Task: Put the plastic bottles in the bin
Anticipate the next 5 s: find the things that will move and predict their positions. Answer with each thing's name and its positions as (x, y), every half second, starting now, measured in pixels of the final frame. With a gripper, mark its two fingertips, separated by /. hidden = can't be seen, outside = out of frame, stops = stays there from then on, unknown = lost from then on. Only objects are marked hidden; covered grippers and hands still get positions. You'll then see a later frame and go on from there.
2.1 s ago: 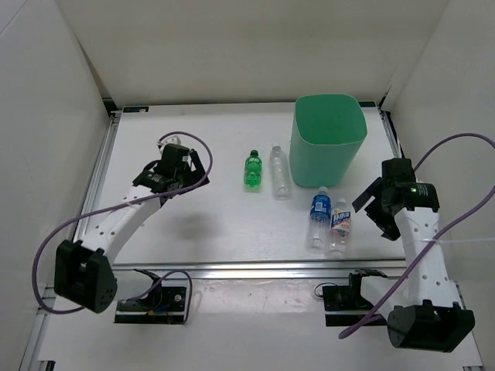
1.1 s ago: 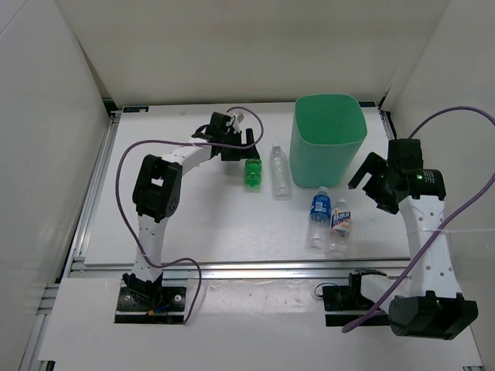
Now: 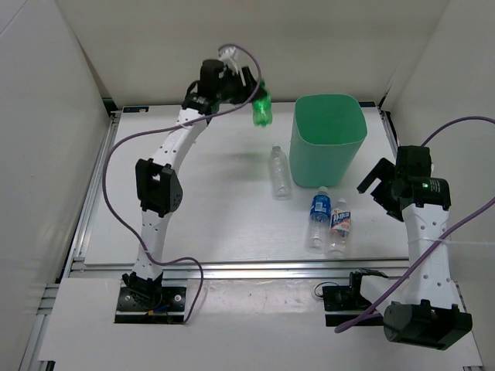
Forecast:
green plastic bottle: (261, 104) (306, 92) (319, 146) (330, 138) hidden hidden hidden hidden hidden hidden hidden
bottle with orange and white label: (340, 227) (340, 227) (340, 227) (340, 227) (340, 228) (344, 228) (364, 204) (362, 142) (325, 124) (328, 153) (328, 153)
robot's left gripper: (253, 95)/(266, 93) (299, 78)/(311, 77) (298, 98)/(313, 94) (211, 131)/(228, 122) (175, 162)/(190, 148) (174, 161)/(190, 147) (173, 157)/(188, 142) (179, 153)/(193, 139) (193, 140)/(207, 127) (239, 147)/(253, 138) (262, 161)/(277, 156)
robot's right gripper: (362, 191)/(388, 211) (364, 192)/(390, 211) (364, 193)/(390, 213) (339, 216)/(362, 235) (331, 221)/(351, 243) (331, 229)/(347, 246) (347, 213)/(362, 229) (363, 114)/(377, 131) (333, 112)/(355, 130) (362, 123)/(385, 144) (357, 131)/(382, 151)

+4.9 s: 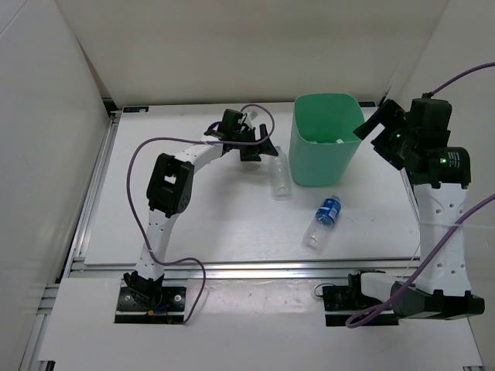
clear unlabeled bottle: (279, 172) (282, 172) (278, 173) (264, 162) (279, 68) (313, 110) (327, 132) stops
bottle with blue label: (323, 221) (322, 220) (321, 220) (322, 221) (321, 220) (322, 221) (322, 221) (322, 221) (323, 221) (329, 218) (351, 157)
robot's left gripper: (261, 159)/(276, 154) (268, 166)/(283, 160) (274, 169)/(284, 164) (245, 156)/(254, 149) (269, 67)/(278, 63) (294, 98)/(311, 95) (224, 119)/(245, 116) (186, 153)/(207, 146) (187, 147)/(209, 141) (191, 146)/(212, 137) (195, 148)/(215, 139)
robot's right gripper: (357, 130)/(381, 150) (362, 132)/(389, 150) (368, 142)/(396, 161) (372, 146)/(400, 166) (374, 147)/(402, 166) (369, 146)/(397, 165) (344, 179)/(368, 196) (324, 205)/(344, 223) (317, 212)/(336, 228) (324, 216)/(336, 225) (351, 148)/(363, 158)

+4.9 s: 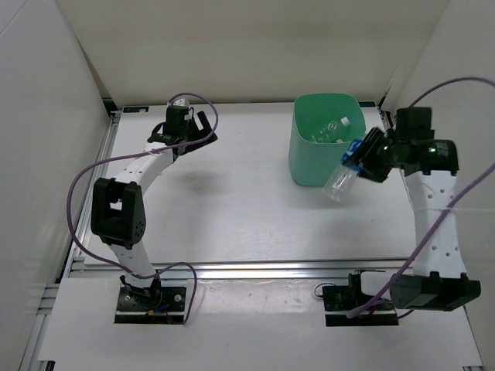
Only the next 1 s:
bottle with blue label: (347, 167) (358, 112) (331, 117)
robot's left gripper: (195, 146)/(215, 137) (193, 156)/(214, 146) (173, 183)/(194, 173)
robot's right gripper: (345, 163)/(357, 173) (348, 94)/(365, 109) (345, 100)/(368, 119)

